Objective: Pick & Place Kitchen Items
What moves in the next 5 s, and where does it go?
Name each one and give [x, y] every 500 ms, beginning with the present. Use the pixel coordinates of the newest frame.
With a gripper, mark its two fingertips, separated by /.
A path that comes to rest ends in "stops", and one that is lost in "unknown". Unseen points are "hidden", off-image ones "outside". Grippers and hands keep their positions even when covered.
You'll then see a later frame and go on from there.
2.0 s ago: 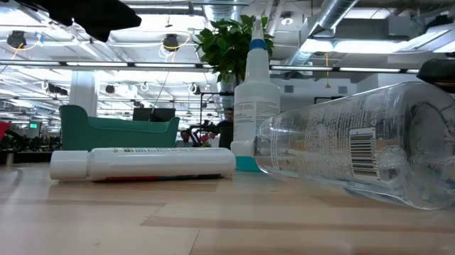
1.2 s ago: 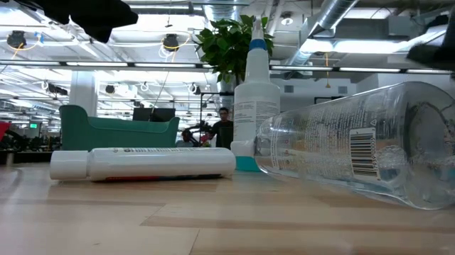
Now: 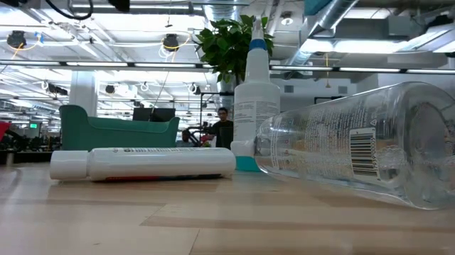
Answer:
blue sponge: [317, 2] hidden hidden hidden hidden hidden hidden hidden hidden hidden [65, 28]
robot's left gripper: outside outside outside outside outside outside outside outside outside outside [82, 24]/[82, 24]

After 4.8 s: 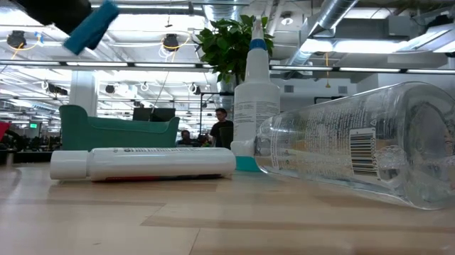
blue sponge: [91, 28] [27, 30] hidden hidden hidden hidden hidden hidden hidden hidden hidden
robot's left gripper: [100, 23]/[100, 23] [40, 31]/[40, 31] outside outside outside outside outside outside outside outside outside
robot's right gripper: outside outside outside outside outside outside outside outside [343, 18]/[351, 28] [440, 44]/[432, 56] outside

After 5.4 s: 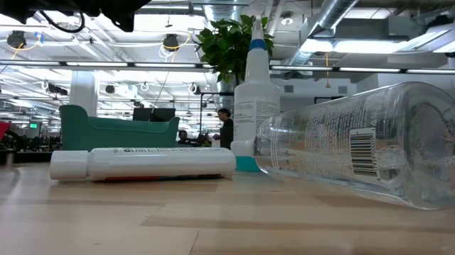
white cloth: hidden hidden hidden hidden hidden [390, 59] [306, 47] [215, 41] [182, 43] [175, 38] [180, 38]

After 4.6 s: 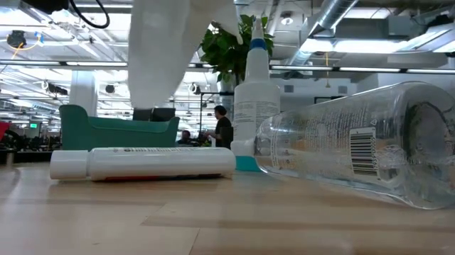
white cloth: [173, 37] [182, 38] [183, 37] [180, 37] [176, 37] [157, 40] [146, 46] [138, 51] [131, 57] [131, 69] [112, 76]
robot's left gripper: outside outside outside outside outside outside outside outside [174, 1]/[174, 0] [162, 25]/[162, 25] [139, 35]/[140, 35]

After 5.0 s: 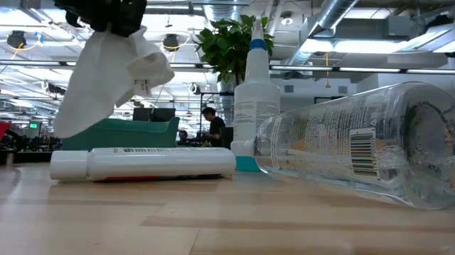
white cloth: [112, 76] [114, 78] [114, 80] [113, 82] [114, 87] [117, 96] [128, 96] [133, 99] [127, 104] [124, 113] [122, 123]
robot's left gripper: [139, 35]/[140, 35] [139, 36]/[139, 36] [139, 37]/[139, 37] [138, 39]/[139, 40] [136, 46]/[137, 46] [139, 61]/[139, 61] [155, 67]/[155, 67] [149, 70]/[149, 70] [145, 81]/[146, 82] [141, 97]/[141, 97] [143, 118]/[143, 118]

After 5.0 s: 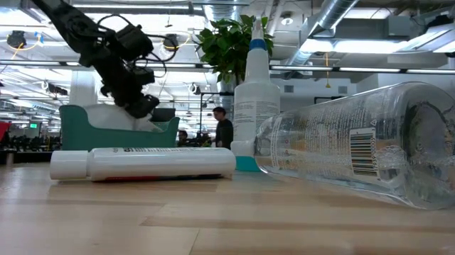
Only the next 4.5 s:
white cloth: [122, 123] [125, 129] [125, 129] [129, 128] [132, 129] [132, 132] stops
robot's left gripper: [143, 118]/[143, 118] [143, 132]/[143, 132] [142, 131]/[144, 133] [150, 107]/[159, 108] [144, 101]/[154, 102] [150, 126]/[150, 126] [141, 139]/[141, 139] [142, 122]/[145, 122] [153, 95]/[157, 94] [174, 59]/[176, 55]

